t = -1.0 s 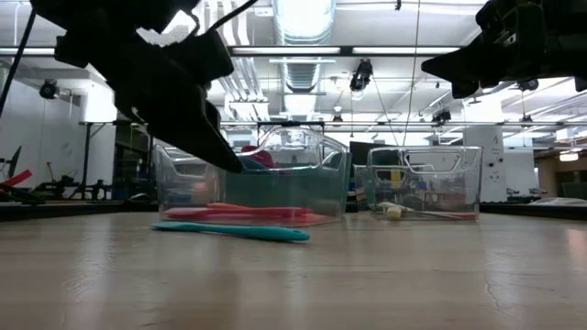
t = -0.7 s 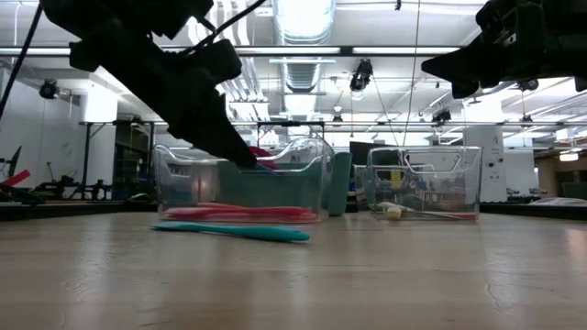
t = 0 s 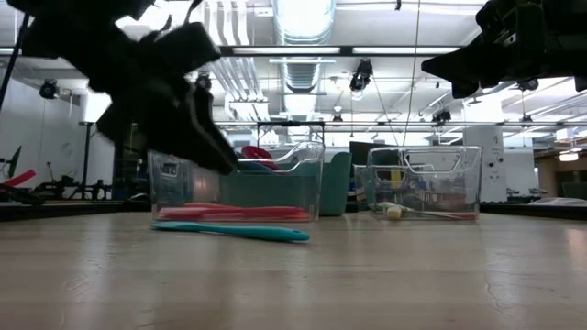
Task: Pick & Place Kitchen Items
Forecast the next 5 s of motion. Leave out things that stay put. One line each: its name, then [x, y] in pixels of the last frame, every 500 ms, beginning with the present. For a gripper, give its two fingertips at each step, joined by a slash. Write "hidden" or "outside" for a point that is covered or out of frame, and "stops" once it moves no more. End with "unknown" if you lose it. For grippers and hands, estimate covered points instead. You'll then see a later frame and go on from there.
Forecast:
teal silicone spatula: [231, 231] [231, 231] [218, 232] [199, 235] [200, 235] [201, 235] [214, 225] [227, 177] [234, 146] [243, 139] [246, 165]
robot's left gripper: [237, 152]/[232, 161] [224, 204]/[224, 205] [209, 225]/[208, 226] [198, 187]/[195, 188] [148, 190]/[123, 200] [148, 220]/[116, 229] [153, 228]/[135, 232] [148, 207]/[145, 207] [204, 105]/[202, 104] [206, 128]/[206, 129] [201, 143]/[200, 145]

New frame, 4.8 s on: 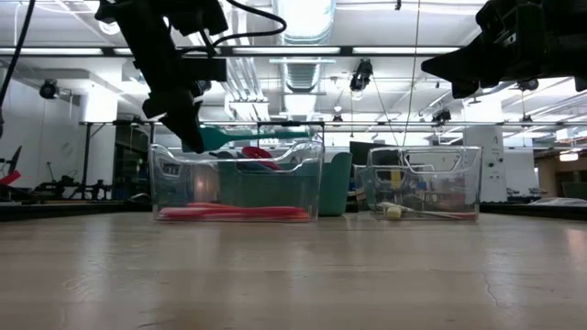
teal silicone spatula: [245, 138] [248, 207] stops
robot's left gripper: [201, 143]/[200, 145] [199, 139]/[198, 142] [214, 111]/[214, 111] [178, 75]/[176, 73] [148, 50]/[146, 47] [125, 33]/[122, 31] [125, 49]/[122, 47] [131, 83]/[128, 82] stops

